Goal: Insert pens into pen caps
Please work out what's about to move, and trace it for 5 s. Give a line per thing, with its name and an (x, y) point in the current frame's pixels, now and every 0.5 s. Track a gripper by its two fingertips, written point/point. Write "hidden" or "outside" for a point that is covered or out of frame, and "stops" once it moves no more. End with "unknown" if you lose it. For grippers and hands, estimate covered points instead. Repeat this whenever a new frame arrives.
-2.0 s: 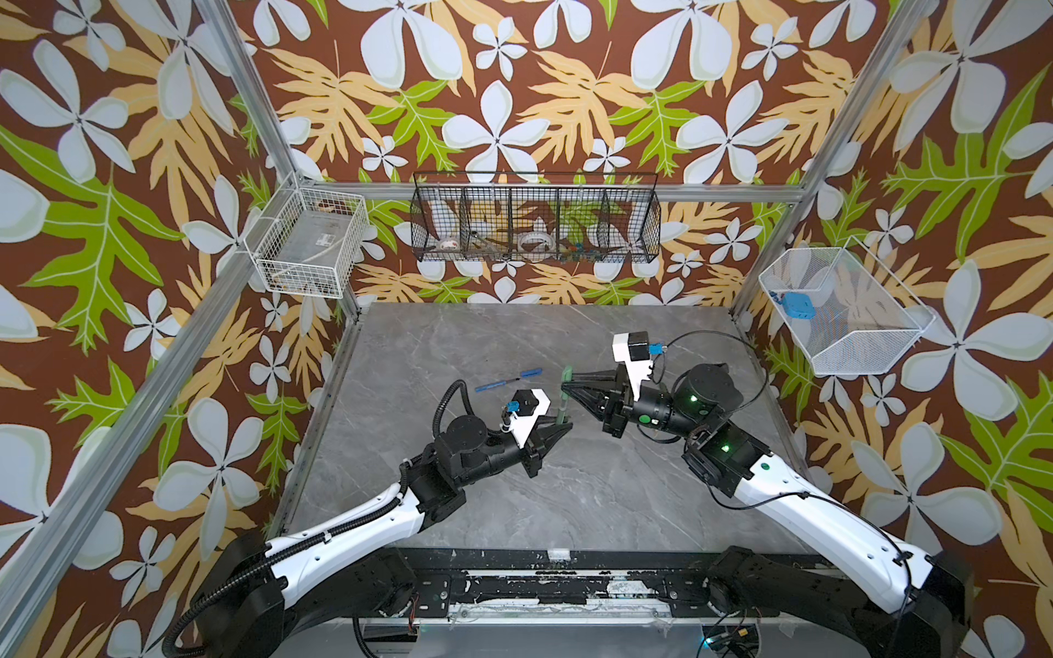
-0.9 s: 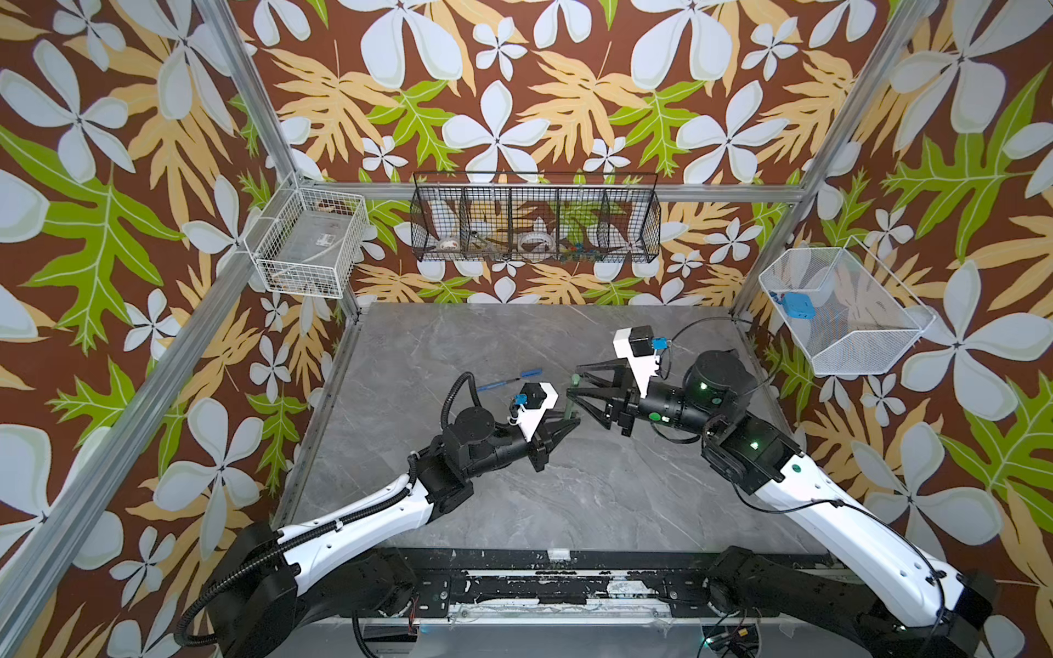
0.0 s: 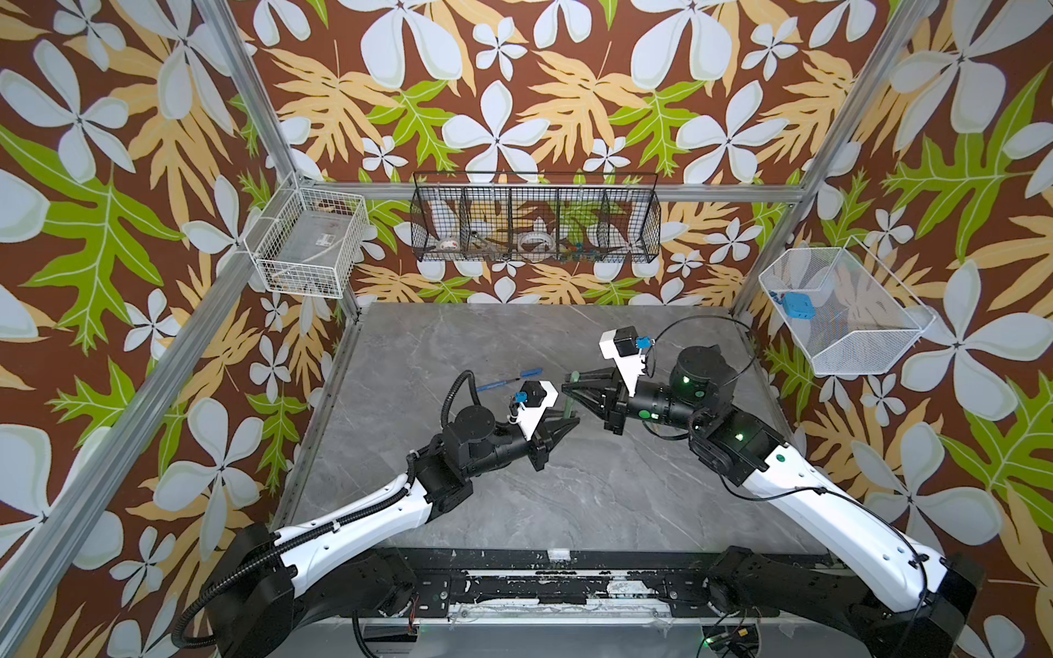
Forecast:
green pen: (569, 405) (571, 392) (558, 403) (559, 377) (560, 389) (563, 397) (566, 397) (573, 392) (573, 382) (586, 364) (598, 396)
green pen cap: (573, 383) (576, 370) (569, 380) (563, 355) (562, 369) (563, 377) (566, 376) (576, 372) (577, 358) (587, 337) hidden
robot's left gripper: (575, 415)/(578, 420) (575, 395)/(579, 400) (558, 407)/(562, 412) (567, 390)/(570, 394) (566, 406)/(570, 410) (572, 412)/(575, 416) (577, 412)/(579, 416) (581, 402)/(584, 407) (577, 402)/(580, 407) (544, 397)/(566, 416) (494, 386)/(529, 396)
robot's right gripper: (563, 387)/(564, 384) (565, 376)/(566, 374) (561, 388)/(562, 387) (569, 398)/(575, 386) (576, 393)/(583, 378) (564, 387)/(569, 372) (562, 382)/(562, 380) (570, 378)/(571, 377) (569, 367)/(570, 366) (585, 337)/(586, 337) (598, 390)/(599, 390)

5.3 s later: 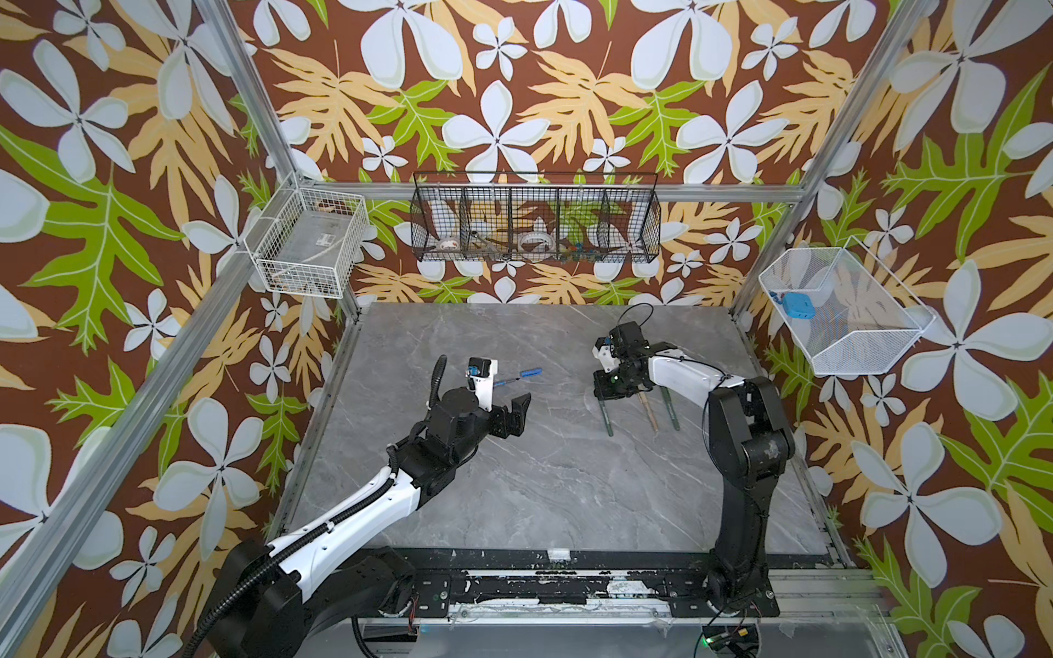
robot's left gripper: (491, 388)/(529, 397) (491, 384)/(532, 394) (477, 367)/(519, 375) (491, 354)/(527, 368) (494, 363)/(520, 377) (488, 377)/(512, 391) (487, 379)/(511, 393) (492, 381)/(508, 390) (492, 400)/(501, 404) (500, 405)/(504, 407) (509, 410)/(512, 411)
robot's right gripper: (596, 393)/(597, 393) (591, 389)/(597, 388) (596, 369)/(609, 367) (592, 404)/(606, 399) (602, 426)/(617, 421) (599, 425)/(614, 421) (598, 425)/(613, 421) (598, 425)/(612, 421) (593, 425)/(607, 422) (586, 423)/(600, 420) (577, 414)/(591, 414)

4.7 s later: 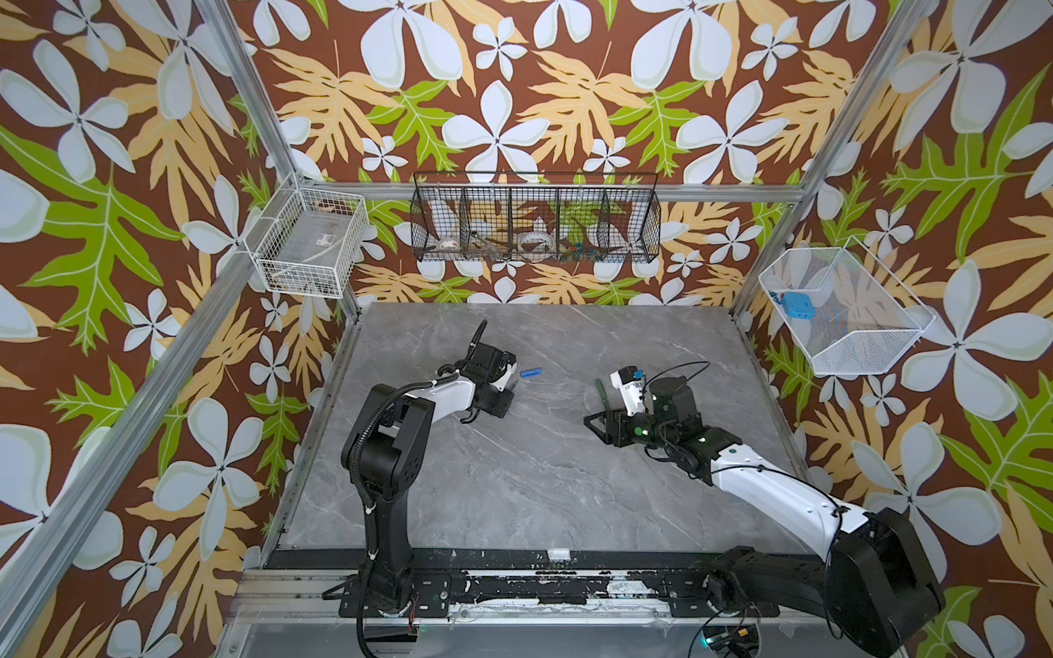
blue pen: hidden (546, 419) (551, 420) (561, 420) (576, 415) (584, 415) (580, 413) (575, 410) (572, 410) (545, 398) (517, 396)
robot's left gripper: (502, 405)/(504, 406) (526, 415)/(529, 417) (553, 415)/(555, 416) (560, 421)/(563, 423) (558, 422)/(569, 431) (567, 424)/(577, 439) (570, 421)/(579, 436) (573, 422)/(579, 431) (577, 421)/(579, 423) (550, 412)/(553, 416) (520, 410)/(524, 413)
robot's right gripper: (585, 420)/(599, 417) (566, 414)/(579, 415) (555, 407)/(566, 410) (558, 397)/(567, 400) (568, 390)/(569, 390) (574, 387)/(575, 387) (566, 389)/(567, 388) (562, 387)/(562, 387) (564, 389)/(569, 387) (583, 357)/(597, 355) (536, 345)/(551, 342)

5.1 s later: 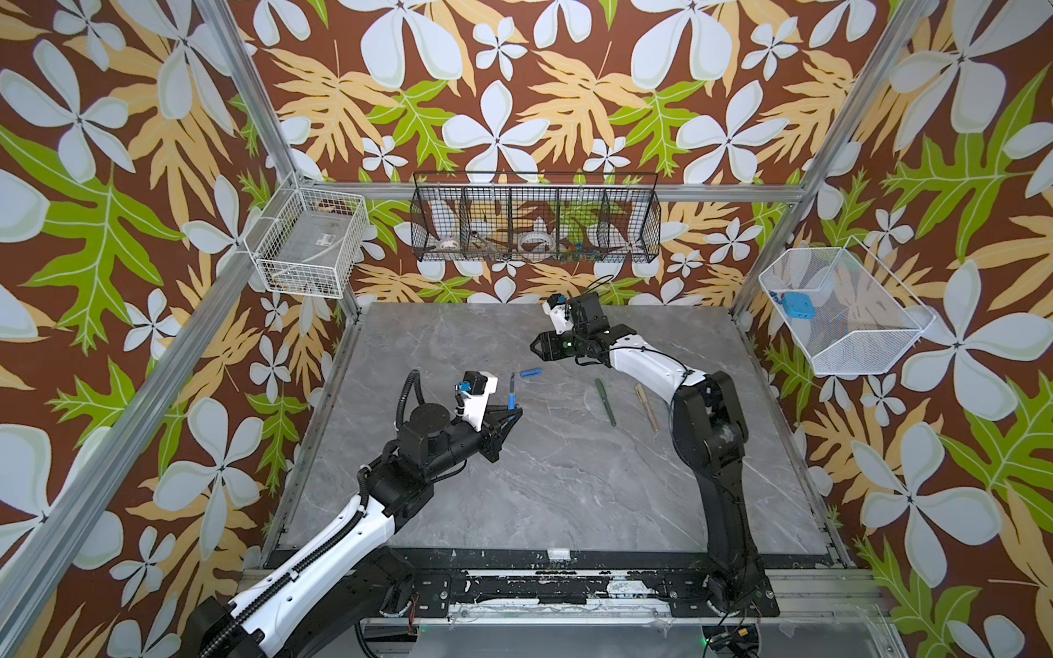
blue pen cap: (531, 372) (531, 372) hidden hidden hidden hidden (538, 395) hidden hidden hidden (558, 400)
robot's right gripper: (530, 347)/(546, 344) (520, 361)/(536, 356) (510, 369)/(524, 364) (513, 392)/(524, 390) (527, 397)/(539, 394) (533, 402)/(549, 398) (518, 392)/(533, 388) (526, 394)/(540, 385) (525, 397)/(533, 389) (534, 397)/(542, 389) (534, 394)/(537, 391)

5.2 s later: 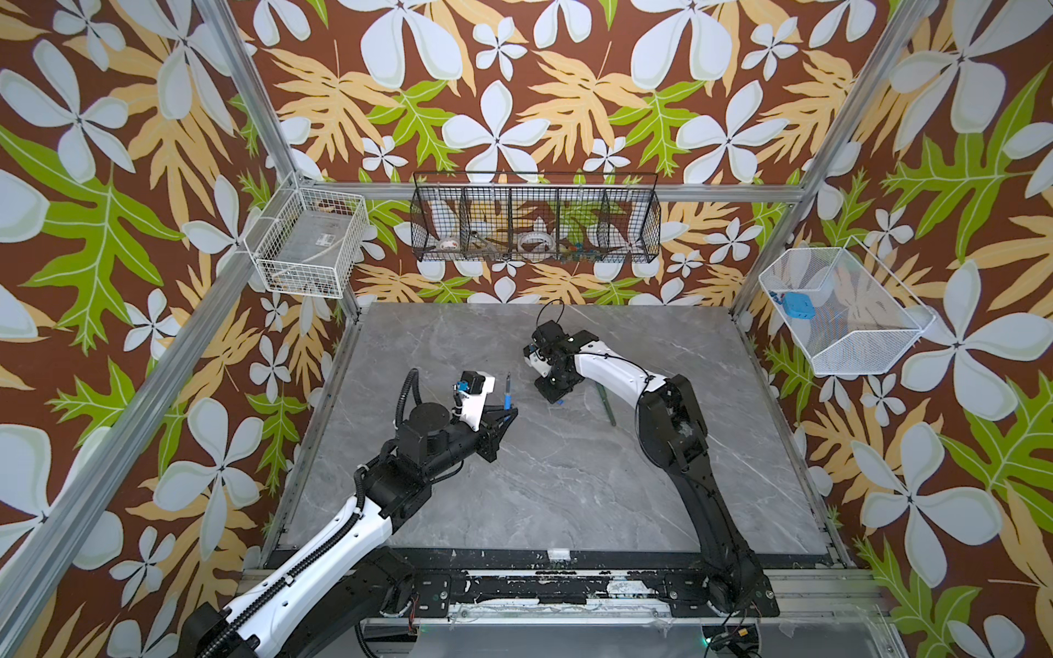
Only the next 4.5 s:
blue pen: (507, 396) (530, 401) (552, 406) (550, 407) (551, 408) (552, 407) stops
blue pen cap: (558, 400) hidden (582, 371) (580, 365) (565, 367) (557, 373) (557, 379) stops
robot's left gripper: (513, 410)/(517, 412) (532, 414)/(536, 417) (558, 415)/(562, 419) (555, 411)/(558, 416) (558, 414)/(561, 418) stops
robot's right gripper: (549, 395)/(550, 393) (562, 378)/(563, 378) (580, 365)/(581, 364) (582, 358)/(583, 356) (561, 363)/(562, 361) (557, 368)/(558, 365) (556, 373)/(556, 370) (563, 377)/(563, 375) (560, 391)/(567, 374) (557, 387)/(567, 367)

